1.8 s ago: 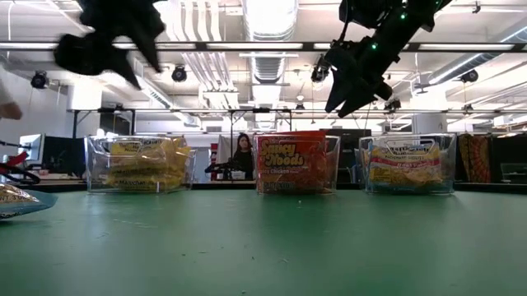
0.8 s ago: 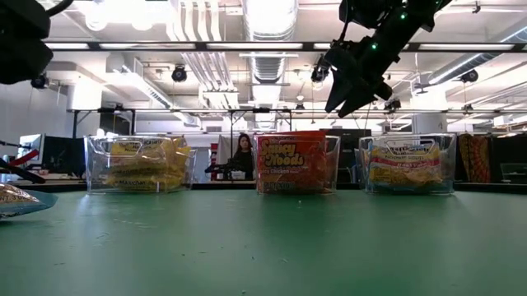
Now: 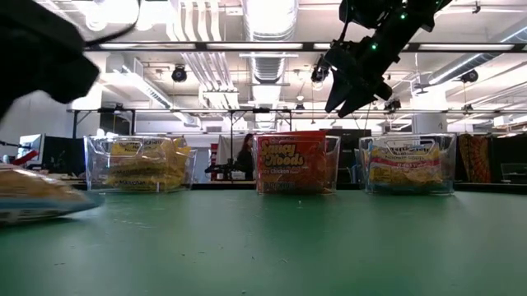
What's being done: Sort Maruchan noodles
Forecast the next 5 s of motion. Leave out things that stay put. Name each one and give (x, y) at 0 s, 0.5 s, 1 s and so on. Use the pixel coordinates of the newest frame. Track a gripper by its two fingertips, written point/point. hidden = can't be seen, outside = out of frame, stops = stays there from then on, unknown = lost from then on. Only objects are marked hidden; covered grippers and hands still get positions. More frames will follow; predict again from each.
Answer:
blue and yellow Maruchan ramen packet: (25, 197) (146, 192) (196, 191) (197, 191) (206, 191) (237, 190) (261, 189) (263, 189) (293, 189) (318, 189) (317, 189)
robot's left gripper: outside (185, 170)/(198, 162) (226, 166)/(235, 157) (184, 156)/(206, 148) (165, 179)/(189, 174) (223, 171)/(238, 170) (280, 136)/(295, 130) (248, 162)/(273, 153) (283, 181)/(308, 178) (287, 143)/(309, 144) (233, 148)/(253, 151)
robot's right gripper: (327, 123)/(339, 127) (327, 123)/(339, 127) (327, 123)/(338, 127) (326, 123)/(338, 127) (326, 123)/(338, 127) (326, 123)/(338, 127) (326, 123)/(336, 125) (323, 119)/(337, 126) (322, 118)/(335, 130) (357, 138)/(369, 147) (356, 139)/(368, 147)

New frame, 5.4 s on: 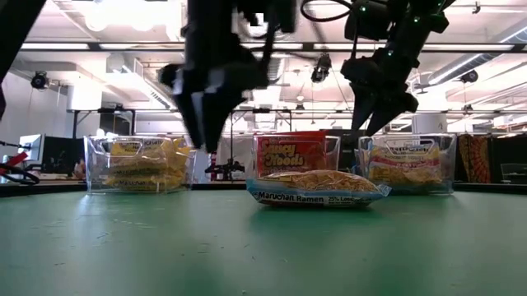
blue and yellow Maruchan ramen packet: (317, 189) (317, 189) (317, 189) (315, 187) (313, 182) (300, 170) (292, 168) (288, 168) (289, 168) (292, 166) (298, 166)
robot's left gripper: (198, 145)/(210, 149) (259, 133)/(275, 114) (271, 151)/(286, 132) (293, 160)/(309, 139) (289, 191)/(307, 170) (258, 220)/(281, 202) (253, 223)/(274, 206) (249, 225)/(269, 210) (251, 223)/(269, 210) (264, 213)/(281, 199) (269, 198)/(286, 182)
robot's right gripper: (354, 143)/(367, 148) (341, 132)/(355, 143) (339, 159)/(351, 169) (361, 173)/(369, 182) (353, 177)/(363, 190) (342, 162)/(351, 175) (329, 142)/(338, 165) (310, 135)/(315, 161) (292, 162)/(297, 182) (286, 166)/(290, 182) (299, 175)/(303, 190)

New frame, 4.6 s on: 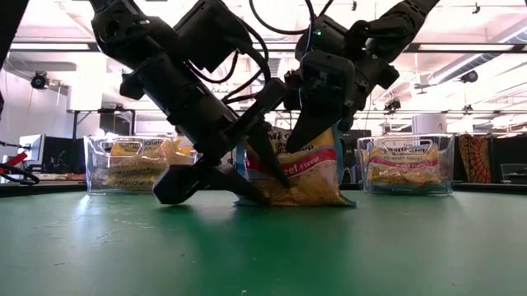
blue and yellow Maruchan ramen packet: (292, 166) (300, 166) (305, 166) (325, 142) (340, 103) (361, 100) (385, 118) (392, 134) (393, 149) stops
robot's left gripper: (266, 212)/(283, 197) (270, 197)/(286, 182) (263, 196)/(282, 178) (255, 195)/(274, 177) (249, 200)/(269, 183) (246, 203)/(265, 186) (232, 204)/(250, 190) (230, 205)/(247, 190) (231, 204)/(247, 188) (234, 144)/(247, 131) (166, 67)/(174, 56)
robot's right gripper: (288, 168)/(292, 183) (300, 175)/(303, 190) (304, 178)/(306, 185) (325, 150)/(326, 156) (344, 104)/(345, 111) (356, 111)/(359, 112) (385, 127)/(388, 126) (393, 142)/(394, 142) (393, 140)/(398, 138) (380, 100)/(387, 101) (395, 71)/(402, 76)

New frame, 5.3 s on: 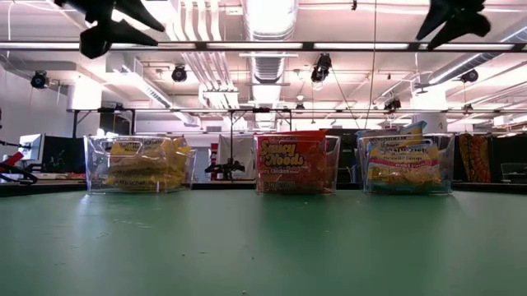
robot's left gripper: (159, 45)/(165, 33) (145, 9)/outside (143, 9)/outside (143, 9)/outside (142, 10)/outside (141, 14)/(145, 4) (142, 52)/(148, 47) (149, 97)/(156, 93) (135, 130)/(142, 126) (133, 132)/(139, 126) (138, 130)/(144, 123)
robot's right gripper: (414, 55)/(424, 63) (438, 59)/(449, 68) (433, 86)/(444, 98) (411, 113)/(421, 126) (416, 145)/(428, 156) (426, 148)/(441, 155) (433, 148)/(450, 155) stops

